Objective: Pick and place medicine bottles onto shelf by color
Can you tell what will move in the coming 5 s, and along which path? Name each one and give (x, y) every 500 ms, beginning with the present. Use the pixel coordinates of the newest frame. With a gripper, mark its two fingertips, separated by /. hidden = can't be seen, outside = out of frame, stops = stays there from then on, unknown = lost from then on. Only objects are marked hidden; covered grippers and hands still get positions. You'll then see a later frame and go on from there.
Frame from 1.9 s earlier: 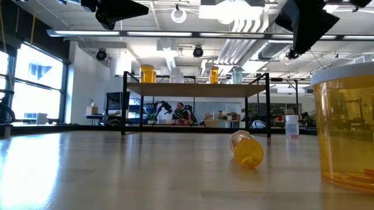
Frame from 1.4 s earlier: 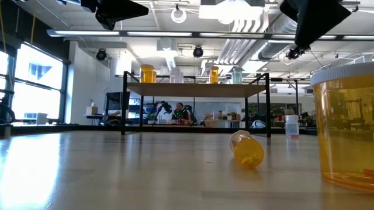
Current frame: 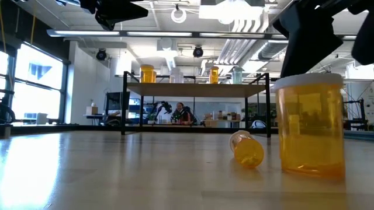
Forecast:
large amber pill bottle: (310, 125) (311, 126) (311, 126) (292, 112) (248, 78) (204, 44) (180, 21) (178, 8) (174, 3) (158, 30) (146, 60)
robot's left gripper: (148, 12)/outside (148, 12)/outside (148, 12)/outside (148, 13)/outside (143, 31)/(146, 17) (139, 50)/(137, 42) (126, 50)/(127, 48) (124, 46)/(128, 42) (121, 53)/(123, 47) (119, 57)/(119, 50) (118, 58)/(117, 51)
robot's right gripper: (350, 61)/(286, 80) (331, 101)/(278, 101) (316, 97)/(277, 98) (309, 97)/(279, 97) (278, 47)/(260, 57) (206, 26)/(208, 34) (172, 10)/(178, 17) outside/(183, 4) outside (154, 20)/(161, 26) (139, 58)/(145, 61)

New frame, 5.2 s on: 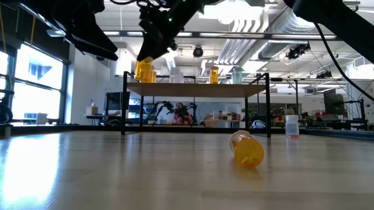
robot's left gripper: (118, 59)/(116, 51) (118, 59)/(117, 51) (117, 59)/(116, 52) (117, 59)/(116, 52) (117, 59)/(116, 52) (116, 61)/(114, 54) (116, 61)/(114, 54) (116, 61)/(114, 54) (113, 64)/(111, 58) stops
robot's right gripper: (139, 60)/(145, 62) (141, 62)/(147, 63) (142, 62)/(147, 64) (143, 63)/(148, 65) (142, 63)/(149, 65) (148, 57)/(155, 59) (152, 61)/(159, 64) (148, 64)/(154, 67) (162, 61)/(167, 65) (194, 58)/(193, 68) (226, 74)/(223, 86)

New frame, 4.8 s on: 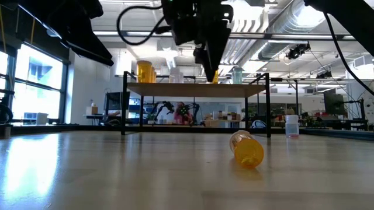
robot's right gripper: (215, 71)/(211, 81) (243, 73)/(241, 84) (265, 61)/(268, 65) (269, 52)/(280, 53) (278, 71)/(292, 73) (280, 97)/(295, 100) (279, 107)/(294, 110) (284, 111)/(299, 113) (284, 116)/(299, 119) (288, 117)/(299, 119) (292, 118)/(299, 119)

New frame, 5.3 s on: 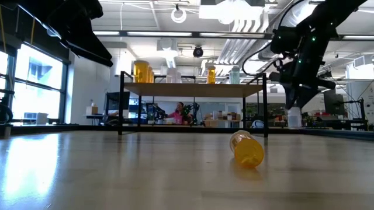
clear bottle with white cap: (295, 118) (286, 89) (268, 53) (240, 38) (214, 36) (189, 52) (176, 64) (174, 69) (172, 72) stops
robot's right gripper: (288, 110)/(295, 111) (280, 82)/(287, 83) (264, 46)/(270, 48) (239, 24)/(244, 28) (214, 28)/(219, 31) (188, 43)/(193, 47) (172, 59)/(177, 62) (171, 61)/(176, 65) stops

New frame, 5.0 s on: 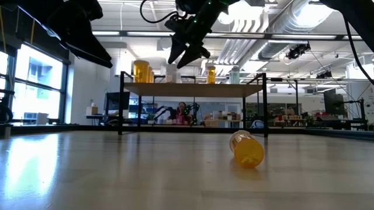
small amber pill bottle: (246, 149) (246, 149) (246, 149) (246, 149) (246, 149) (246, 149) (246, 149) (255, 149) (257, 148) (206, 67) (169, 6)
robot's left gripper: (112, 66)/(110, 61) (112, 66)/(110, 61) (112, 66)/(110, 61) (111, 67)/(110, 60) (111, 68)/(110, 60) (111, 68)/(110, 60) (112, 67)/(110, 60) (112, 67)/(110, 60) (112, 67)/(110, 60) (114, 64)/(108, 60) (131, 31)/(115, 15)
robot's right gripper: (169, 63)/(177, 68) (178, 47)/(185, 53) (202, 66)/(206, 71) (248, 86)/(252, 88) (231, 53)/(251, 67) (212, 79)/(240, 92) (222, 104)/(251, 112) (235, 143)/(264, 144) (259, 163)/(274, 161) (197, 106)/(206, 107) outside

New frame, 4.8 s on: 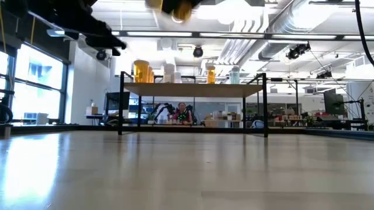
robot's left gripper: (124, 48)/(111, 37) (129, 22)/(113, 1) (130, 5)/outside outside outside outside outside outside outside outside outside
robot's right gripper: (170, 16)/(177, 19) outside outside outside outside outside outside outside outside outside outside

